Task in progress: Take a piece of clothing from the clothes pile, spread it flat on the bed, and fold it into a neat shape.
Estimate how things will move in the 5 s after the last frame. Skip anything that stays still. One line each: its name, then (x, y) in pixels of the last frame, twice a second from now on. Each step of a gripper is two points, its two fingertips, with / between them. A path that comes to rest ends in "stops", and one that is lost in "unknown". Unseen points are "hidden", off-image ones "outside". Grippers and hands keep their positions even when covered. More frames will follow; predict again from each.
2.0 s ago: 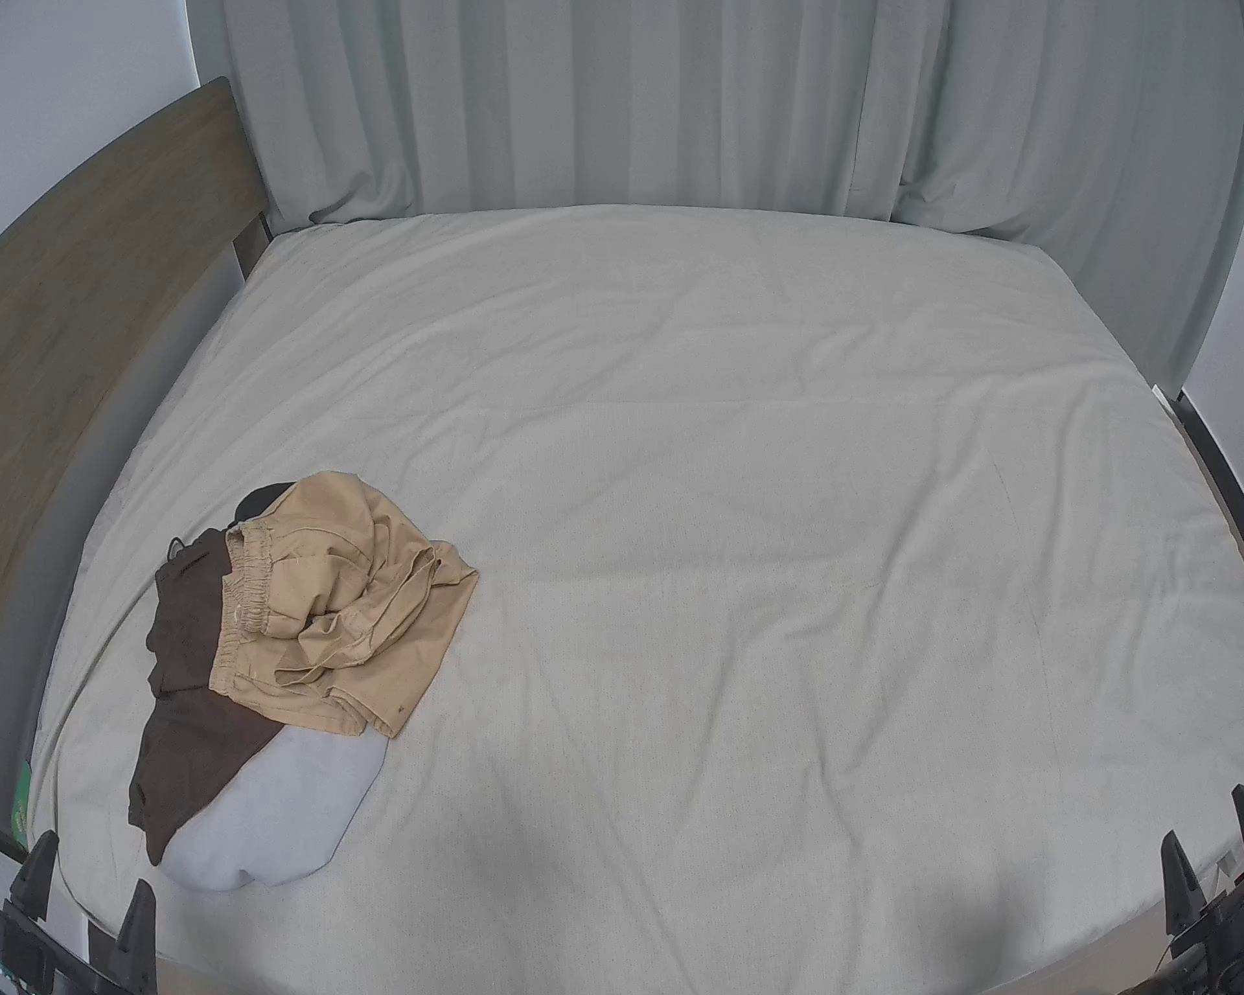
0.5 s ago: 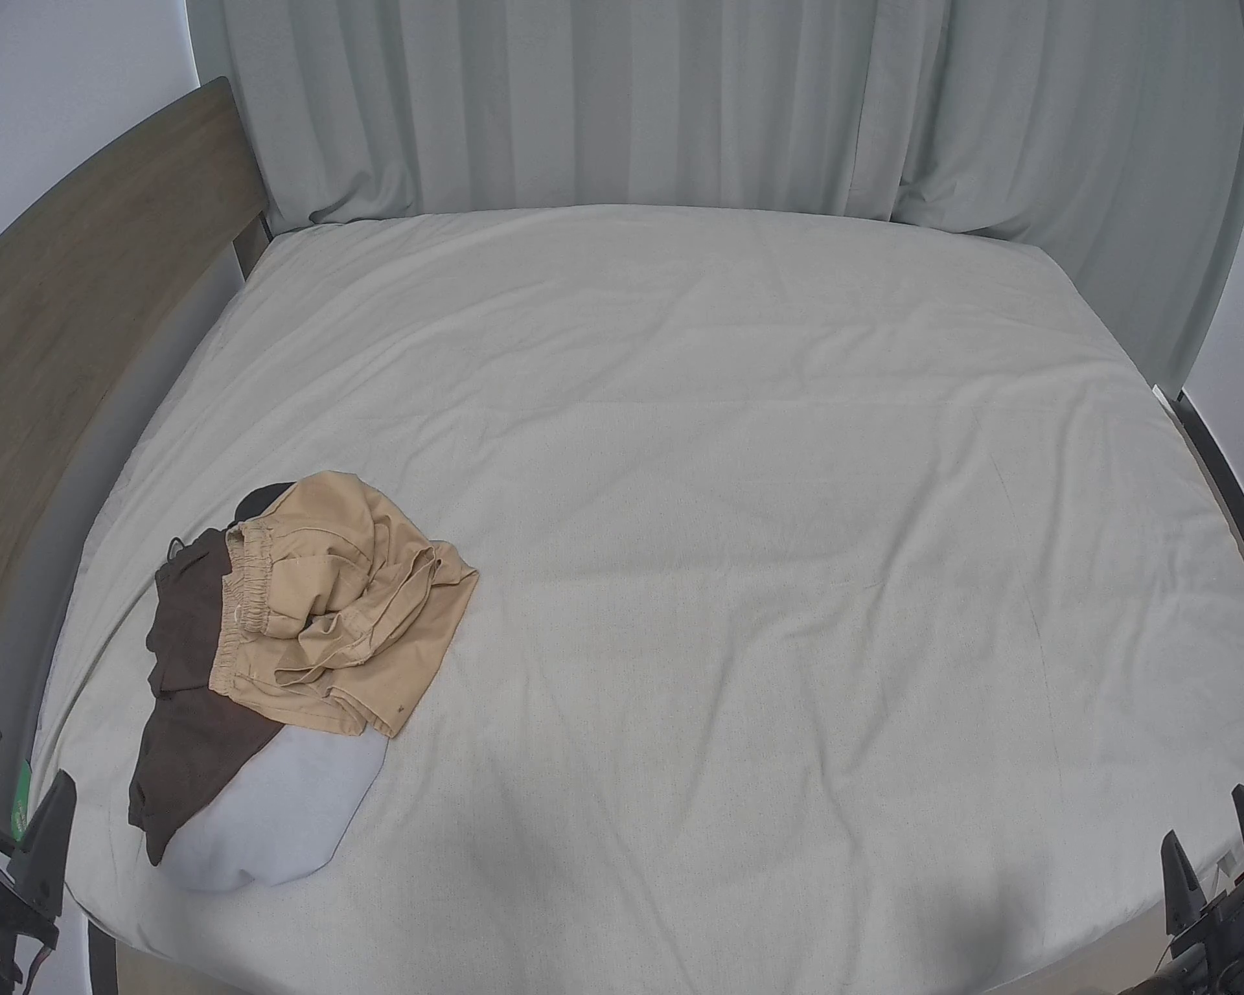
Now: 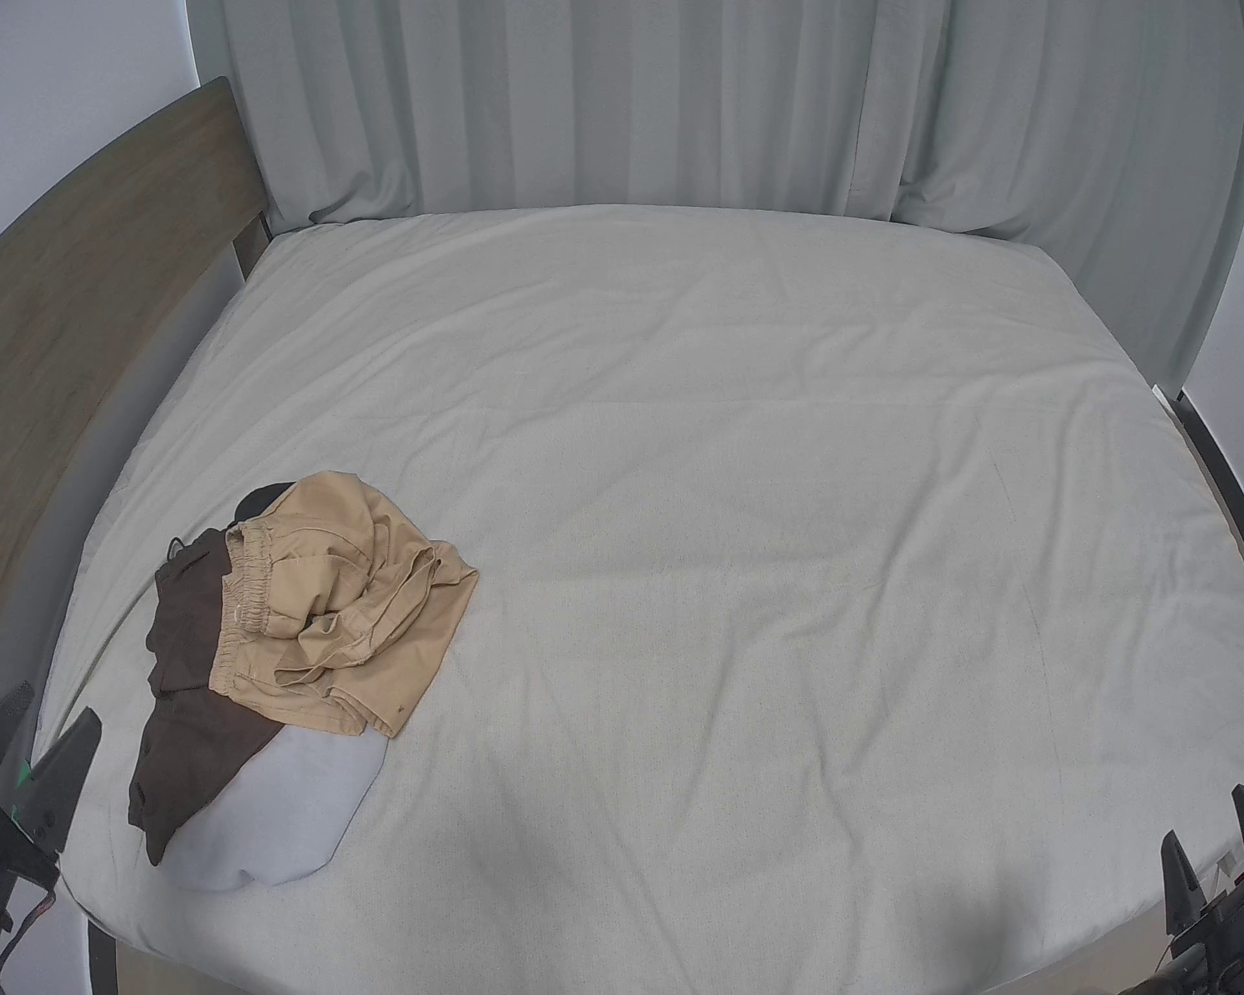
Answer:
robot's left gripper: (34, 688)/(95, 717) (59, 639)/(119, 643) (102, 595)/(166, 590) (129, 591)/(185, 585) (142, 576)/(197, 558) (152, 546)/(206, 526) (184, 541)/(235, 522) (202, 549)/(252, 530) (221, 564)/(269, 545) (241, 565)/(289, 548) (272, 561)/(319, 541)

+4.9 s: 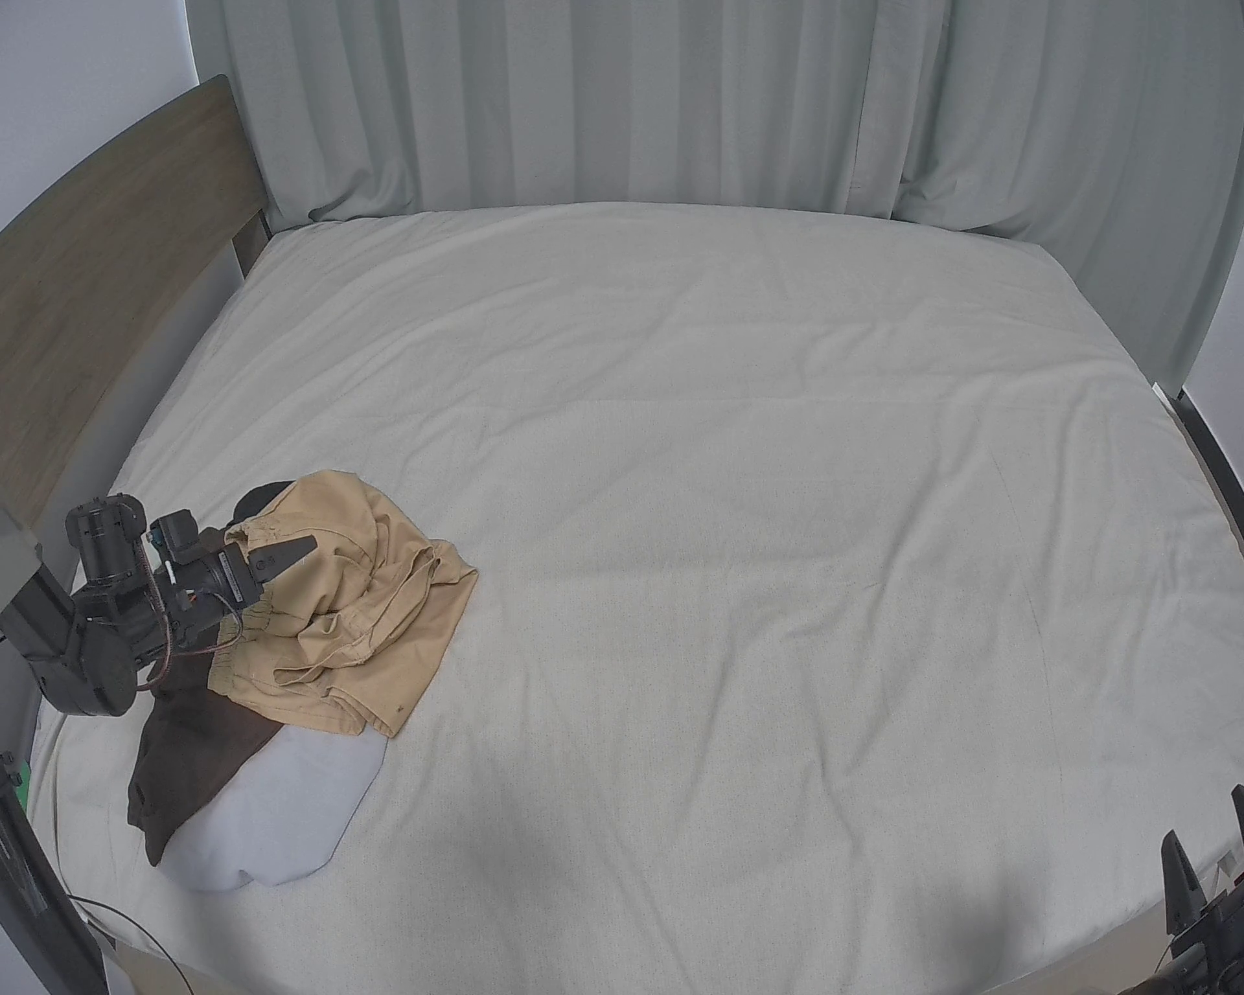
tan drawstring trousers: (338, 606) (338, 606) (338, 605) (338, 604) (342, 603) (348, 605) (355, 609) (364, 607) (374, 602) (394, 595) (422, 543)
robot's left gripper: (268, 565)/(315, 545) (276, 560)/(324, 542) (284, 558)/(316, 546) (296, 557)/(298, 556) (291, 548)/(294, 547) (292, 541)/(295, 541) (311, 538)/(314, 538) (334, 523)/(337, 522) (344, 475)/(346, 472) (330, 417)/(333, 412) (276, 288)/(277, 280)

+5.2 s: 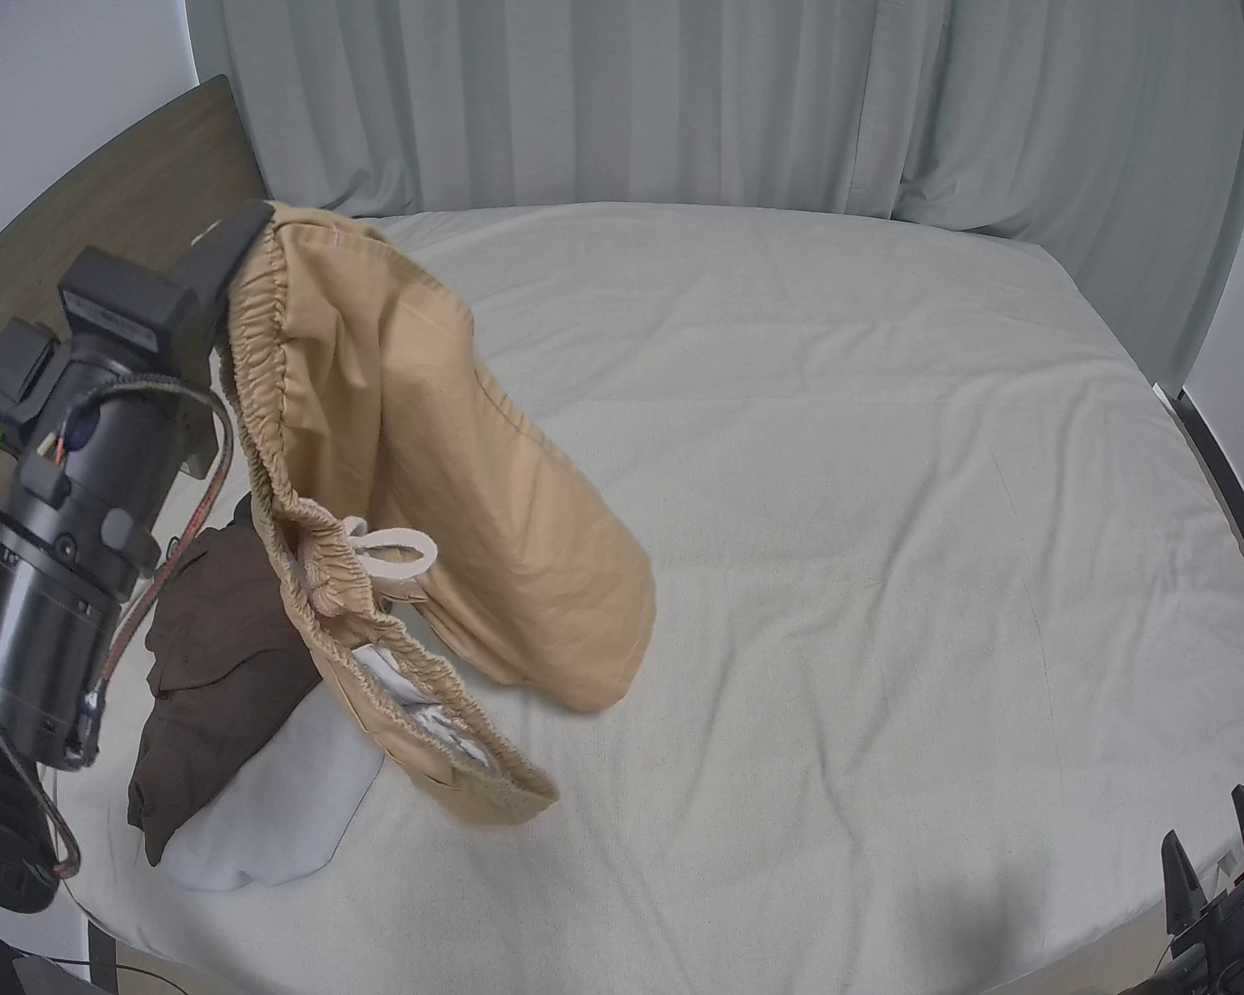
tan drawstring trousers: (426, 513) (443, 573) (501, 680) (779, 669) (786, 688) (718, 722) (682, 749) (671, 751) (664, 757) (656, 763) (653, 766)
robot's left gripper: (258, 222)/(259, 213) (288, 337)/(290, 330) (548, 545)/(553, 542) (1043, 485)/(1053, 480) (845, 374)/(852, 367) (676, 514)/(681, 511) (578, 586)/(583, 585) (472, 599)/(478, 600) (412, 626)/(416, 627) (409, 639)/(413, 639) (412, 647)/(416, 648)

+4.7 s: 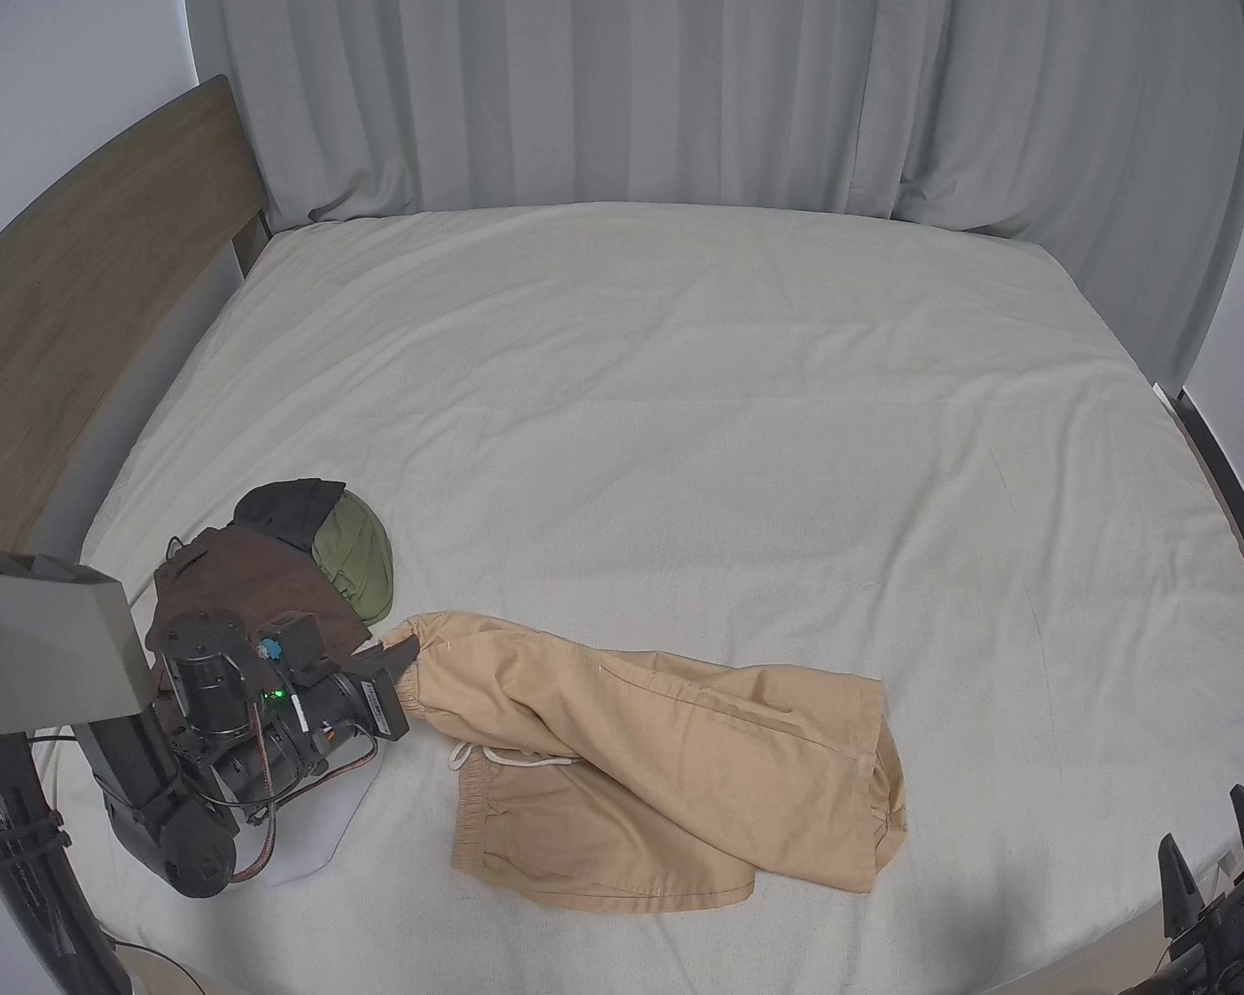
robot's right gripper: (1169, 835)/(1235, 788) (1172, 833)/(1240, 779) (1205, 780)/outside (1166, 787)/(1227, 717) (1095, 814)/(1157, 734) (1025, 822)/(1078, 747) (951, 722)/(1001, 686) (904, 724)/(956, 708) (880, 734)/(932, 723) (856, 742)/(908, 738) (836, 749)/(886, 751)

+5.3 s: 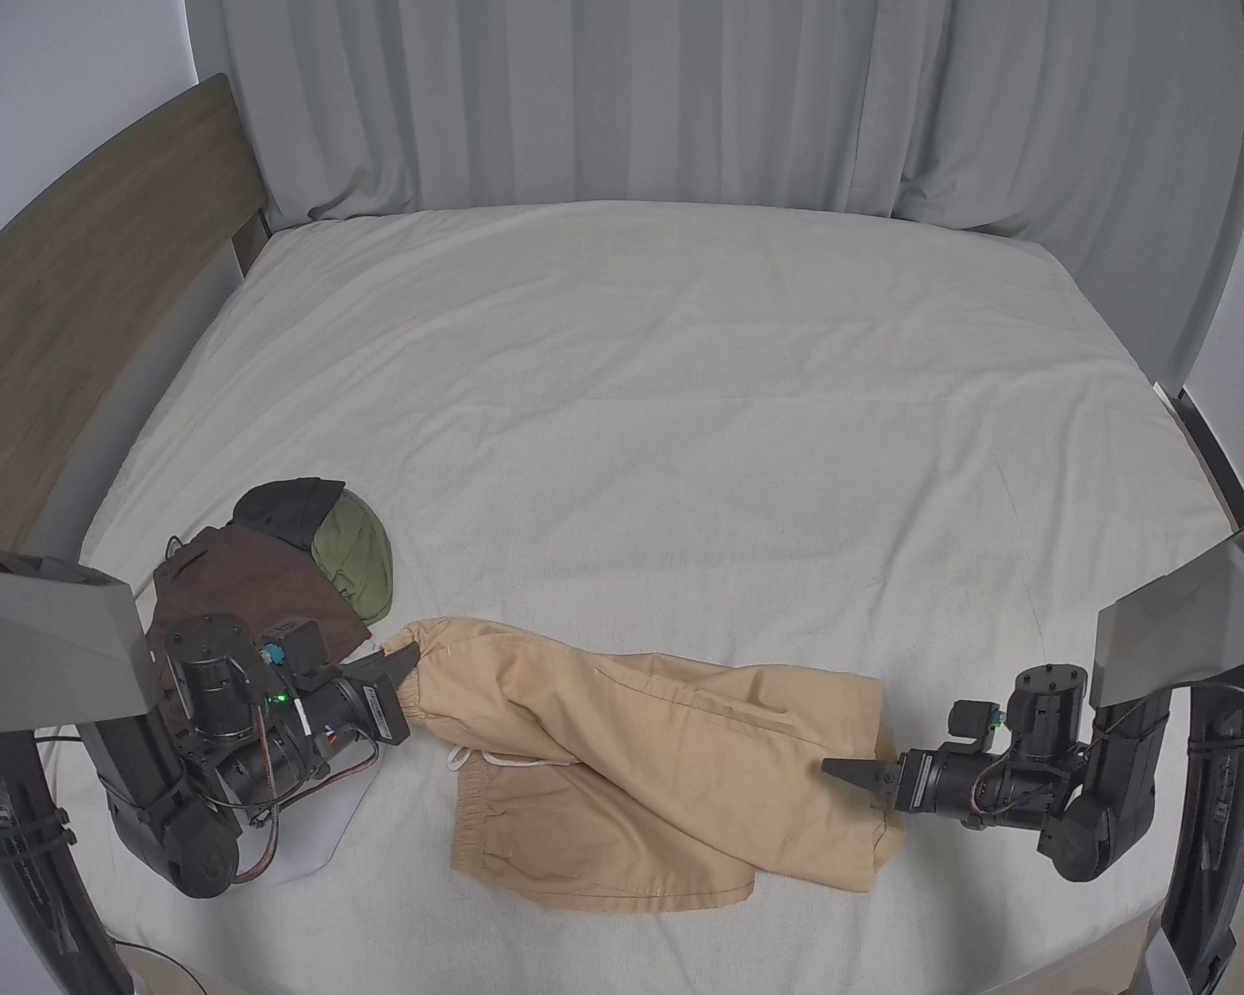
robot's right gripper: (826, 759)/(877, 762) (807, 766)/(855, 774) (838, 742)/(874, 747) (841, 735)/(875, 740) (859, 743)/(861, 744) (889, 727)/(890, 727) (895, 731)/(896, 731) (896, 727)/(897, 728) (853, 751)/(874, 748) (810, 760)/(843, 754) (812, 757)/(831, 754)

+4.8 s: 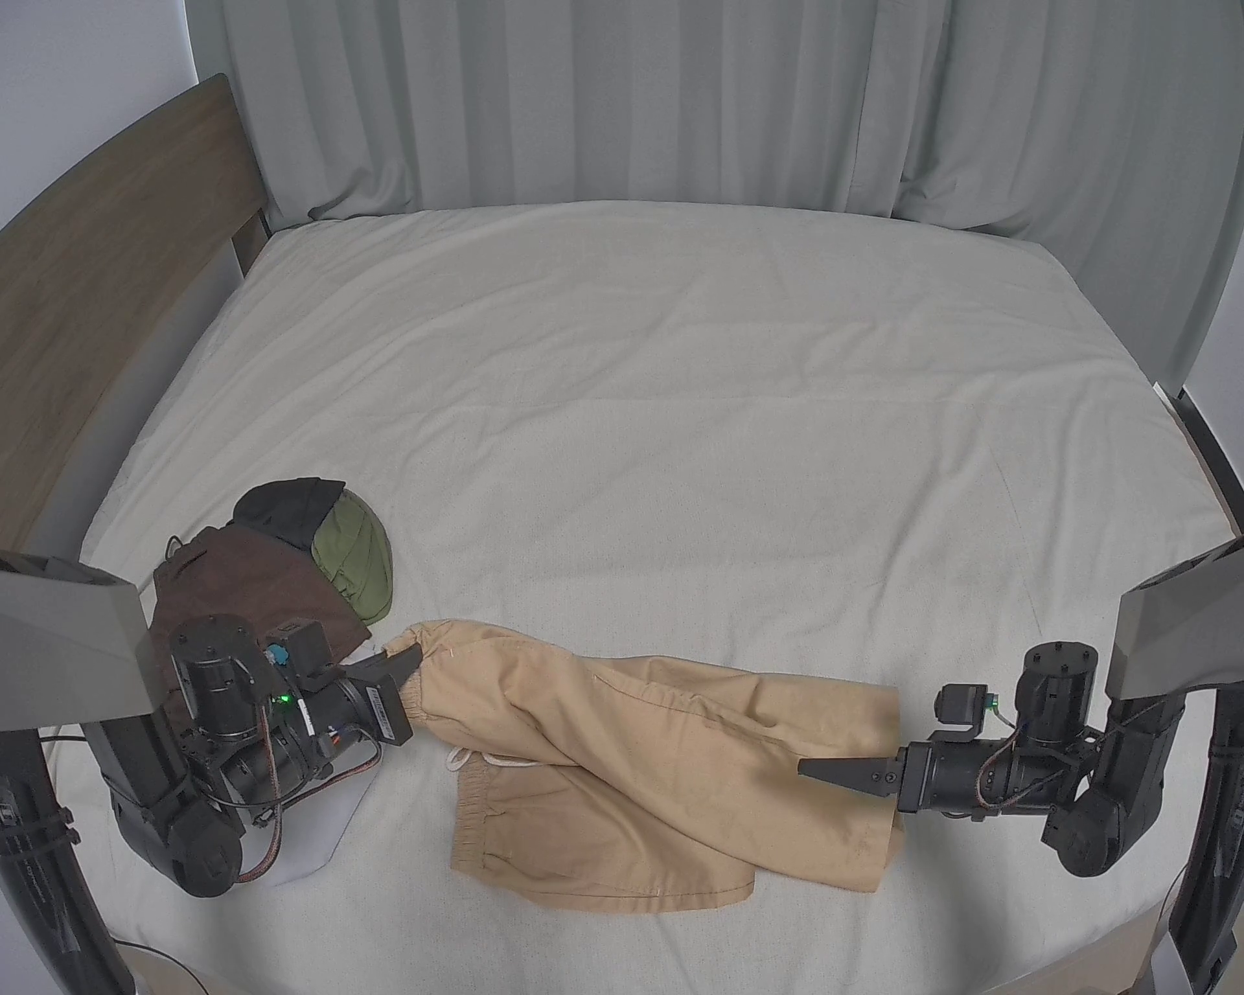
tan drawstring trousers: (653, 768) (653, 768) (646, 743) (638, 717) (634, 698) (630, 680) (628, 663) (632, 651) (637, 639) (642, 629) (643, 630)
robot's left gripper: (415, 652)/(420, 653) (415, 650)/(420, 650) (414, 599)/(419, 600) (399, 554)/(403, 554) (396, 528)/(400, 528) (390, 511)/(394, 511) (379, 498)/(384, 498) (375, 496)/(379, 495) (369, 489)/(373, 489) (360, 486)/(364, 486) (359, 487)/(363, 487)
robot's right gripper: (802, 762)/(836, 756) (823, 753)/(825, 752) (838, 700)/(840, 699) (852, 642)/(853, 642) (858, 609)/(859, 609) (867, 568)/(869, 568) (875, 540)/(876, 539) (884, 511)/(886, 511) (900, 486)/(902, 486) (927, 469)/(929, 470) (935, 469)/(936, 470)

